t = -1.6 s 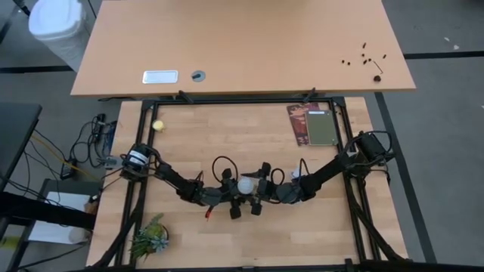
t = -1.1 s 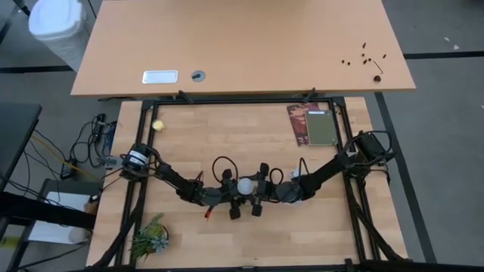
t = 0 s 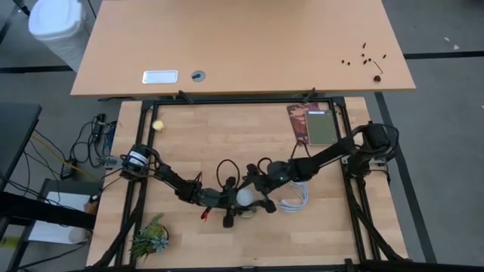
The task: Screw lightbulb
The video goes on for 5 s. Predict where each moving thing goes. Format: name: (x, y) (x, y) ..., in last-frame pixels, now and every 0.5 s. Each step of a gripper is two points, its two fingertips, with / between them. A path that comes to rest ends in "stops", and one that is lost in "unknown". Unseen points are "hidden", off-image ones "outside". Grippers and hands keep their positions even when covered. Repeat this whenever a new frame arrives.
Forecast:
robot's left gripper: (251, 200)/(250, 209) (250, 195)/(251, 204) (250, 189)/(251, 198) (249, 188)/(251, 197) (249, 199)/(249, 208) (250, 202)/(249, 212) (250, 198)/(250, 208) (249, 188)/(251, 197) (251, 192)/(253, 201) (252, 196)/(253, 205) (252, 200)/(252, 209)
robot's right gripper: (244, 207)/(237, 189) (240, 203)/(242, 184) (235, 198)/(239, 179) (234, 191)/(237, 177) (235, 205)/(233, 190) (242, 210)/(233, 196) (240, 205)/(238, 186) (241, 196)/(245, 178) (238, 198)/(239, 179) (238, 202)/(236, 186) (239, 206)/(236, 191)

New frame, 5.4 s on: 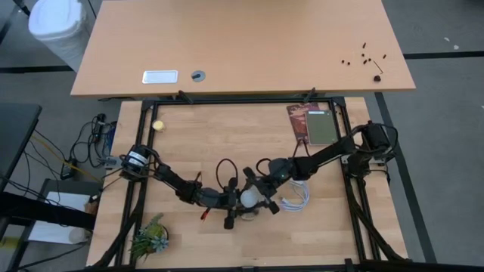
white light bulb: (249, 199) (246, 194) (244, 188) (244, 189) (244, 188) (244, 191) (243, 201) (244, 201) (247, 185) (249, 174) (250, 173)
round metal lamp socket base: (247, 209) (246, 203) (246, 197) (246, 197) (246, 197) (245, 200) (244, 210) (244, 209) (247, 196) (249, 185) (249, 182)
robot's left gripper: (253, 203)/(252, 213) (252, 199)/(252, 209) (250, 189)/(252, 198) (249, 188)/(251, 197) (249, 188)/(251, 197) (249, 190)/(251, 199) (249, 202)/(248, 211) (250, 204)/(248, 213) (251, 186)/(252, 194) (254, 175)/(255, 183) (254, 166)/(257, 177)
robot's right gripper: (245, 209)/(236, 196) (241, 202)/(237, 184) (242, 194)/(246, 178) (236, 194)/(242, 179) (231, 190)/(237, 175) (231, 195)/(234, 181) (234, 209)/(232, 195) (239, 213)/(233, 202) (251, 193)/(246, 176) (253, 180)/(254, 162) (253, 176)/(256, 158)

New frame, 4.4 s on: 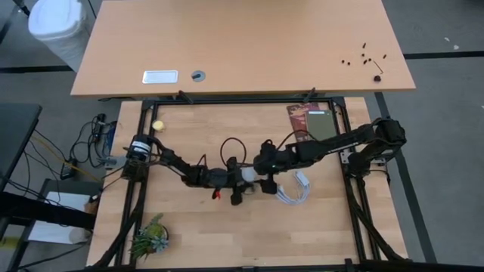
robot's left gripper: (253, 176)/(254, 185) (254, 167)/(256, 177) (253, 168)/(256, 180) (250, 169)/(252, 181) (244, 168)/(246, 180) (233, 170)/(235, 181) (230, 167)/(232, 180) (230, 166)/(233, 178) (245, 171)/(248, 183) (248, 168)/(251, 180) (251, 167)/(254, 178)
robot's right gripper: (254, 182)/(254, 164) (252, 176)/(255, 158) (254, 176)/(259, 159) (257, 178)/(262, 160) (259, 176)/(265, 159) (262, 181)/(268, 163) (263, 183)/(266, 165) (255, 174)/(258, 156) (256, 175)/(259, 157) (255, 178)/(257, 160) (251, 177)/(254, 159)

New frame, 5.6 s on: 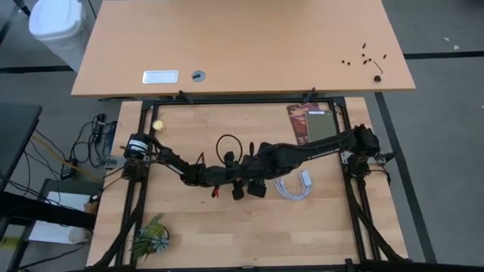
robot's right gripper: (251, 180)/(257, 162) (248, 176)/(254, 159) (245, 178)/(249, 161) (245, 174)/(250, 161) (249, 178)/(245, 165) (252, 179)/(241, 169) (251, 186)/(245, 166) (252, 178)/(257, 160) (250, 183)/(257, 165) (262, 168)/(266, 149) (257, 179)/(260, 160)

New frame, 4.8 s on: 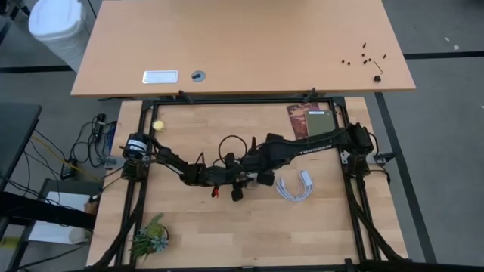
white light bulb: (250, 170) hidden hidden (249, 168) (249, 168) (250, 168) (250, 168) (250, 168) (252, 168) (267, 142) (280, 121)
robot's right gripper: (266, 168)/(270, 150) (252, 178)/(256, 159) (264, 164)/(269, 146) (251, 179)/(252, 160) (266, 166)/(269, 148) (253, 173)/(255, 154) (261, 179)/(262, 160) (261, 164)/(262, 146) (254, 180)/(254, 161) (269, 168)/(268, 149) (275, 178)/(279, 160)

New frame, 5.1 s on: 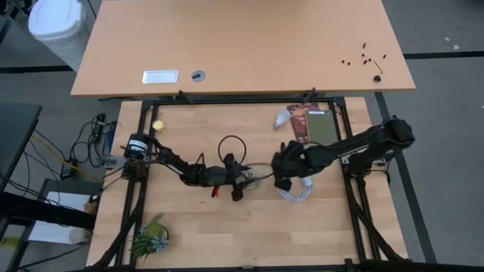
robot's left gripper: (250, 169)/(253, 181) (249, 158)/(254, 171) (260, 134)/(265, 145) (274, 134)/(278, 144) (277, 122)/(283, 130) (277, 123)/(283, 132) (274, 128)/(277, 133) (278, 136)/(278, 136) (280, 140)/(282, 144) (287, 148)/(288, 154) (301, 174)/(302, 180)
robot's right gripper: (276, 175)/(281, 158) (282, 150)/(294, 138) (284, 143)/(297, 130) (289, 136)/(304, 125) (283, 131)/(296, 120) (278, 133)/(291, 122) (275, 135)/(287, 123) (275, 131)/(288, 120) (286, 121)/(297, 112) (277, 131)/(287, 122) (274, 137)/(285, 128)

